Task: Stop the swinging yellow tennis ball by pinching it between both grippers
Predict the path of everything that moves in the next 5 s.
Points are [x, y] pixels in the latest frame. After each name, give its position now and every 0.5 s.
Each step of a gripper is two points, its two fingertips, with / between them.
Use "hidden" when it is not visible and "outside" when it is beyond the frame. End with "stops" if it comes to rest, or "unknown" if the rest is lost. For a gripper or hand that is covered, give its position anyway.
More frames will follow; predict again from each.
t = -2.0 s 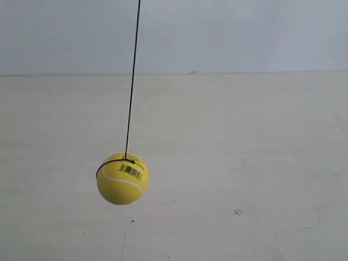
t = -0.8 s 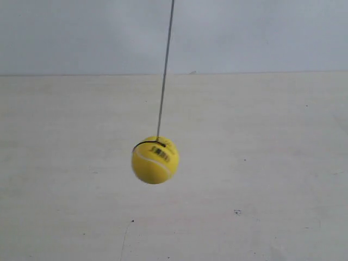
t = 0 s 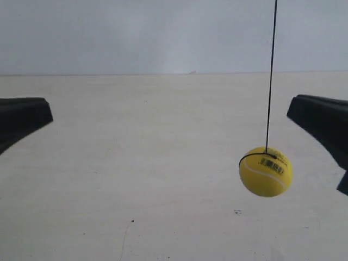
yellow tennis ball: [265, 172] [222, 167] [204, 172] [194, 157] [207, 172] [173, 194] [182, 177] [186, 191] [178, 194] [178, 194] [183, 202]
robot's left gripper: [44, 106]/[46, 107] [118, 148]/[119, 150] [143, 167]/[144, 169] [140, 151]/[141, 153] [139, 147]/[140, 149] [151, 160]/[152, 162] [160, 161]/[162, 164] [162, 163]/[164, 165] [165, 171]/[167, 174] stops
robot's right gripper: [285, 104]/[285, 104] [241, 137]/[241, 137] [222, 160]/[222, 160] [223, 160]/[223, 160] [223, 159]/[223, 159] [216, 165]/[216, 165] [212, 171]/[212, 171] [212, 171]/[212, 171] [201, 178]/[201, 178] stops

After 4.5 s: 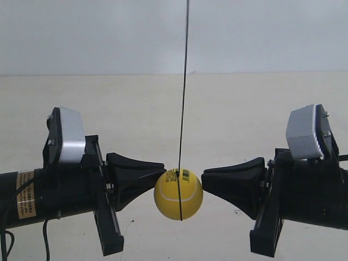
yellow tennis ball: [178, 194] [183, 202] [187, 209] [192, 216] [200, 221] [190, 197] [186, 188] stops
robot's left gripper: [165, 171]/[167, 174] [166, 172]/[167, 175] [168, 179]/[169, 182] [170, 201]/[170, 204] [172, 219]/[173, 223] [172, 216]/[173, 219] [164, 175]/[166, 177] [167, 181]/[168, 183] [168, 187]/[169, 190] stops

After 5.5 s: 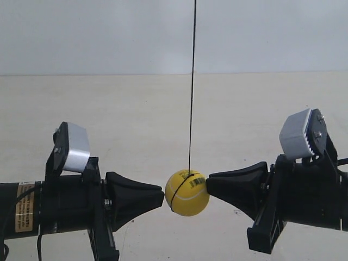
yellow tennis ball: [188, 192] [192, 202] [192, 209] [192, 215] [192, 214] [191, 209] [187, 197] [182, 199] [176, 201] [171, 241] [186, 237]
robot's left gripper: [164, 194]/[165, 196] [162, 193]/[164, 196] [171, 196]/[171, 199] [171, 198]/[172, 201] [169, 204]/[170, 207] [169, 211]/[170, 213] [149, 162]/[150, 164] [90, 127]/[92, 128] outside outside outside
robot's right gripper: [207, 184]/[207, 184] [213, 183]/[213, 183] [206, 190]/[206, 190] [205, 190]/[205, 190] [210, 194]/[210, 194] [210, 199]/[210, 199] [252, 142]/[252, 142] outside outside stops

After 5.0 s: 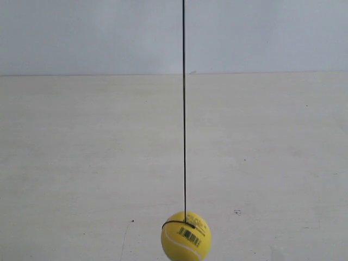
yellow tennis ball: [186, 237] [175, 226] [173, 226] [182, 227] [180, 227] [179, 242] [182, 239] [178, 249] [178, 231] [170, 221] [177, 243]

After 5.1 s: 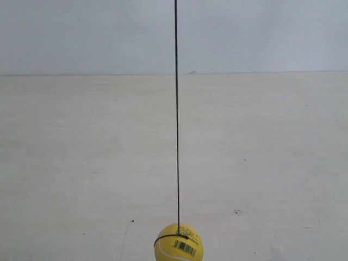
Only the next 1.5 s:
yellow tennis ball: [179, 248] [188, 235] [191, 247] [194, 258]

